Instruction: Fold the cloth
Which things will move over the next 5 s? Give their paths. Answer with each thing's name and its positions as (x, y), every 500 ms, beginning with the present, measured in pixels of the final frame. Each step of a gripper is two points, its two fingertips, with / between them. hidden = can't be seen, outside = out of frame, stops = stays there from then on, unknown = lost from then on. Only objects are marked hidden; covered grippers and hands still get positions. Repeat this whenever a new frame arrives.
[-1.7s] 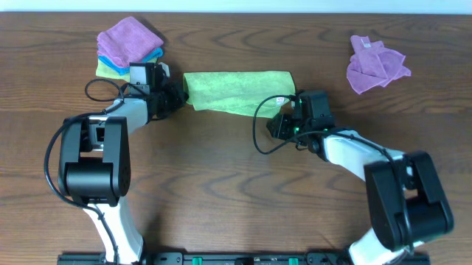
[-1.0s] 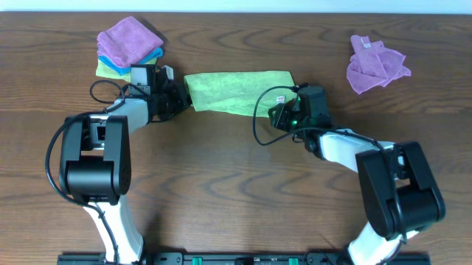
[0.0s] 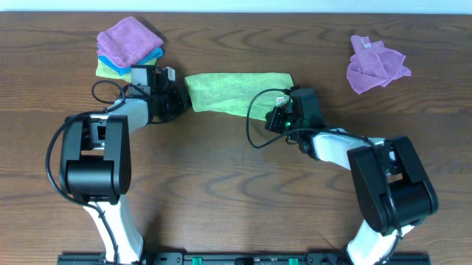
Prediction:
green cloth: (240, 93) (234, 90) (233, 87) (239, 83) (243, 97) (244, 118) (244, 127) (245, 125) stops
robot's left gripper: (194, 102)/(195, 102) (178, 75)/(179, 75) (178, 60)/(179, 60) (184, 53)/(185, 53) (190, 108)/(190, 108) (189, 139)/(189, 139) (189, 132)/(189, 132) (190, 115)/(195, 113) (194, 138)/(208, 129) (225, 135)/(240, 132) (226, 133)/(239, 133)
robot's right gripper: (267, 117)/(267, 117) (275, 103)/(275, 103) (287, 81)/(287, 81) (296, 48)/(296, 48) (295, 99)/(295, 99) (299, 154)/(299, 154) (294, 137)/(294, 137) (290, 125)/(290, 125) (290, 126)/(290, 126) (290, 130)/(290, 130) (289, 131)/(289, 131)

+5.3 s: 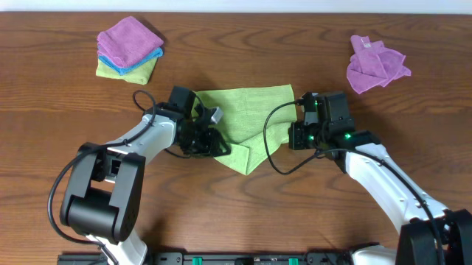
robot's left gripper: (224, 154)/(230, 154) (213, 156)/(223, 155) (225, 123)/(246, 130) (230, 136)/(249, 142) (224, 158)/(238, 163) (212, 162)/(219, 163) (195, 156)/(211, 151) (202, 165)/(222, 150) (212, 173)/(235, 157) (221, 178)/(243, 166) (222, 179)/(241, 170)

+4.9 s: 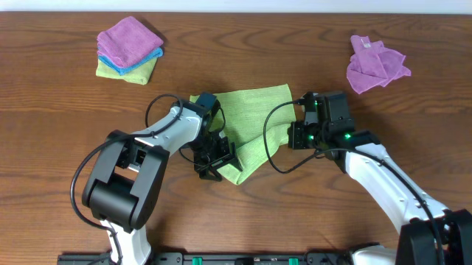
green cloth: (243, 128) (243, 129) (243, 129) (242, 127) (240, 123) (240, 115) (240, 107) stops
robot's left gripper: (223, 179)/(242, 170) (224, 178)/(239, 172) (228, 180)/(235, 177) (224, 178)/(225, 178) (210, 161)/(211, 161) (216, 123)/(217, 123) (211, 107)/(211, 106) (204, 101)/(204, 101) (197, 107)/(202, 104) (183, 99)/(190, 95) (187, 88)/(193, 86)
robot's right gripper: (289, 131)/(289, 131) (289, 131)/(289, 131) (289, 131)/(289, 131) (289, 135)/(289, 135) (292, 133)/(292, 133) (292, 112)/(292, 112) (288, 102)/(288, 102) (285, 104)/(285, 104) (284, 104)/(285, 104) (282, 105)/(290, 104) (289, 99)/(302, 100)

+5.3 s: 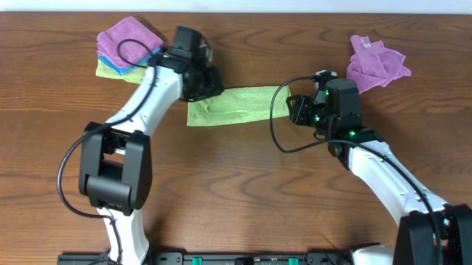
green cloth: (238, 106) (236, 107) (233, 108) (230, 110) stops
robot's left gripper: (217, 91)/(225, 89) (220, 105)/(227, 105) (206, 114)/(208, 114) (202, 109)/(205, 109) (197, 110)/(201, 110) (187, 116)/(189, 116) (183, 108)/(185, 108) (190, 108)/(190, 108) (190, 112)/(190, 112) stops
robot's right gripper: (287, 100)/(300, 102) (283, 103)/(295, 105) (283, 105)/(295, 107) (256, 111)/(264, 110) (255, 114)/(261, 114) (256, 113)/(261, 113) (272, 105)/(283, 107) (271, 115)/(284, 119) (270, 112)/(283, 117) (260, 105)/(274, 110) (264, 97)/(264, 97)

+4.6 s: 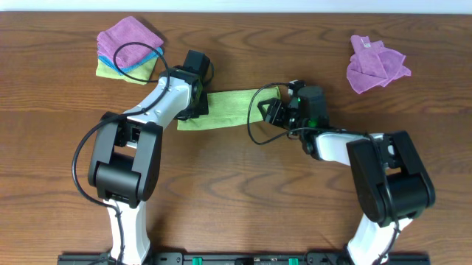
green cloth: (229, 109) (228, 107) (211, 110) (202, 108) (196, 109) (190, 109) stops
robot's left gripper: (191, 113)/(191, 113) (191, 113)/(192, 113) (191, 113)/(192, 113) (191, 114)/(191, 114) (169, 96)/(169, 96) (154, 97)/(154, 97) (138, 95)/(138, 95) (127, 93)/(128, 92) (113, 96)/(127, 90) (113, 102)/(145, 86) (153, 134)/(173, 113)
robot's right gripper: (260, 105)/(271, 109) (260, 96)/(260, 96) (222, 105)/(222, 105) (207, 98)/(207, 98) (206, 99)/(206, 99) (186, 95)/(186, 95) (176, 109)/(176, 109) (163, 119)/(174, 111) (158, 127)/(171, 118) (208, 97)/(236, 83) (289, 146)/(320, 134)

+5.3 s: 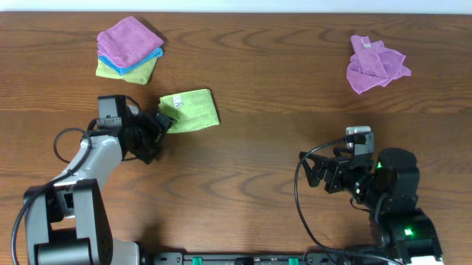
green cloth: (189, 111) (189, 110) (188, 97) (172, 47) (155, 38) (137, 40) stops
robot's left gripper: (162, 146)/(177, 121) (171, 140)/(186, 116) (183, 115)/(184, 114) (172, 50)/(172, 50) (137, 27)/(137, 26) (125, 44)/(125, 44) (114, 56)/(120, 47) (94, 66)/(107, 40) (83, 61)/(99, 35) (76, 60)/(101, 38) (112, 43)/(134, 25)

